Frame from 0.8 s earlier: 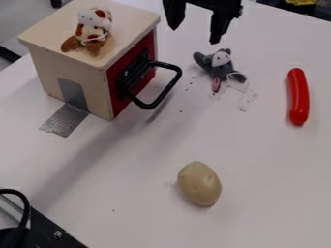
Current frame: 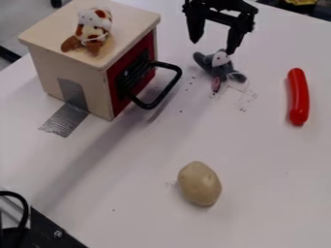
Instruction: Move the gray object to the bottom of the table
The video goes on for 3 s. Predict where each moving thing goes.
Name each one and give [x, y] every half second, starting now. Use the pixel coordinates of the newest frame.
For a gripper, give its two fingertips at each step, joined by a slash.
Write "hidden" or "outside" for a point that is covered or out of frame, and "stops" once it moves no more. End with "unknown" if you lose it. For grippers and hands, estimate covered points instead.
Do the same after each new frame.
gray plush mouse: [219, 67] [217, 68] [215, 68] [213, 69] [220, 34] [172, 35] [87, 78]
black robot gripper: [194, 43]/[229, 55] [195, 55]/[224, 65] [196, 67]/[220, 76] [197, 77]/[214, 84] [202, 44]/[217, 50] [151, 47]/[168, 52] [64, 94]/[81, 101]

